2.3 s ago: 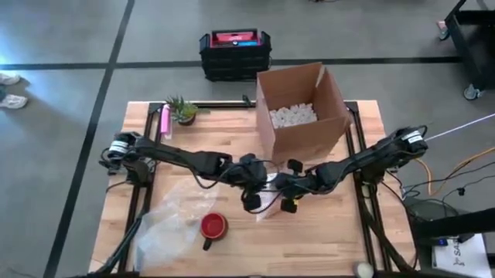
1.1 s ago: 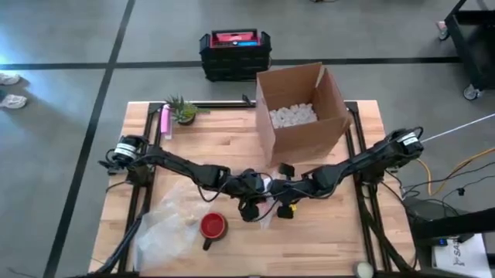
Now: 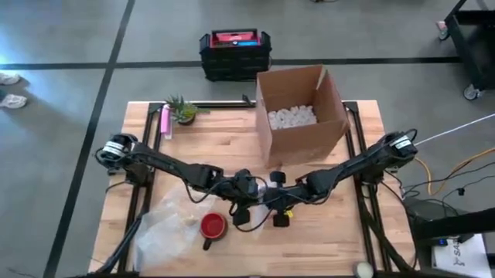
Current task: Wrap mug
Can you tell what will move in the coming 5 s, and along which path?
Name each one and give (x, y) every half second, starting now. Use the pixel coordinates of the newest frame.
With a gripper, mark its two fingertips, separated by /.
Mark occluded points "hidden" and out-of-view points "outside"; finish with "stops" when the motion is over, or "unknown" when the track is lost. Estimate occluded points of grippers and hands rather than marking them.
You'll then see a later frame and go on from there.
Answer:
left gripper: (261, 195)/(260, 199) (260, 193)/(259, 197) (260, 192)/(259, 196) (259, 191)/(258, 195) (258, 191)/(258, 195) (258, 191)/(258, 195) (258, 191)/(258, 195) (258, 191)/(258, 195) (259, 191)/(258, 195) (256, 190)/(254, 199) (252, 190)/(250, 203)

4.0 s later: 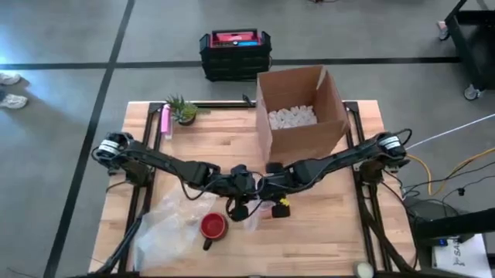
left gripper: (259, 191)/(258, 195) (256, 190)/(254, 199) (252, 190)/(250, 203) (249, 190)/(246, 206) (256, 188)/(254, 204) (262, 188)/(260, 202) (264, 191)/(263, 199) stops
right gripper: (252, 191)/(254, 198) (250, 194)/(252, 200) (248, 197)/(250, 203) (246, 201)/(247, 205) (251, 200)/(253, 205) (258, 198)/(259, 204) (266, 193)/(268, 203) (266, 191)/(268, 204) (260, 192)/(263, 206) (254, 193)/(257, 207) (251, 196)/(254, 209)

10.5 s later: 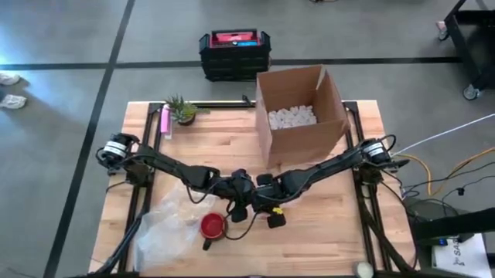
right gripper: (246, 202)/(247, 206) (252, 197)/(254, 202) (268, 191)/(270, 201) (268, 189)/(270, 203) (263, 191)/(265, 206) (259, 197)/(262, 211) (258, 198)/(261, 208) (256, 199)/(258, 208) (255, 199)/(257, 207) (251, 197)/(253, 206) (249, 195)/(252, 205)

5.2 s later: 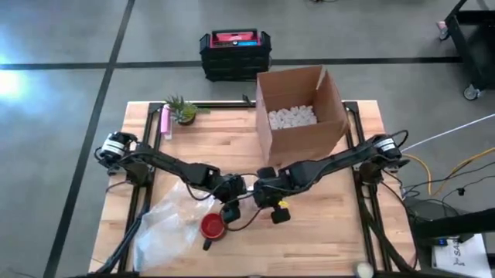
red mug: (259, 198) (255, 199) (254, 199) (260, 185) (280, 126) (299, 82) (297, 96) (295, 109) (294, 115) stops
bubble wrap sheet: (256, 195) (253, 197) (252, 196) (259, 182) (280, 121) (300, 78) (297, 93) (293, 108) (292, 114) stops
left gripper: (251, 189)/(247, 202) (250, 191)/(246, 202) (249, 191)/(246, 202) (247, 190)/(243, 204) (247, 189)/(242, 206) (247, 189)/(244, 206) (247, 190)/(243, 208) (247, 191)/(243, 209) (247, 192)/(243, 209) (243, 194)/(238, 211) (234, 202)/(227, 216)
right gripper: (249, 195)/(252, 205) (245, 198)/(250, 210) (244, 199)/(249, 211) (258, 187)/(262, 199) (285, 131)/(288, 143) (296, 84)/(301, 94) (289, 93)/(296, 103) (283, 103)/(291, 113) (286, 97)/(295, 110) (292, 103)/(299, 119) (291, 143)/(297, 158)

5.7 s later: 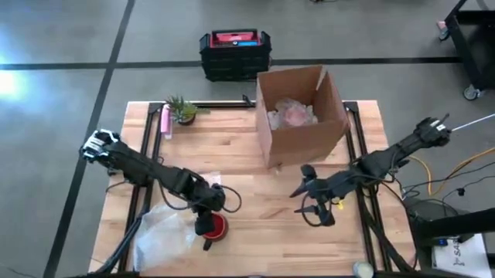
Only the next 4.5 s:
black mug with red interior: (213, 228) (208, 220) (200, 207) (195, 198) (209, 210) (223, 221) (222, 218) (216, 215) (209, 212) (191, 196)
bubble wrap sheet: (173, 224) (174, 224) (175, 223) (179, 222) (201, 220) (224, 218) (226, 215) (217, 211) (214, 208) (227, 203)
left gripper: (221, 212)/(212, 222) (213, 209)/(209, 215) (201, 204)/(201, 202) (193, 201)/(195, 193) (206, 211)/(209, 204) (219, 222)/(222, 214) (218, 219)/(222, 211) (212, 215)/(216, 208) (205, 213)/(210, 206) (188, 199)/(194, 192)
right gripper: (290, 197)/(294, 212) (264, 199)/(267, 211) (233, 202)/(235, 209) (209, 204)/(210, 208) (228, 209)/(229, 213) (247, 213)/(248, 217) (251, 213)/(253, 220) (242, 209)/(243, 214) (242, 207)/(244, 214) (258, 213)/(260, 220)

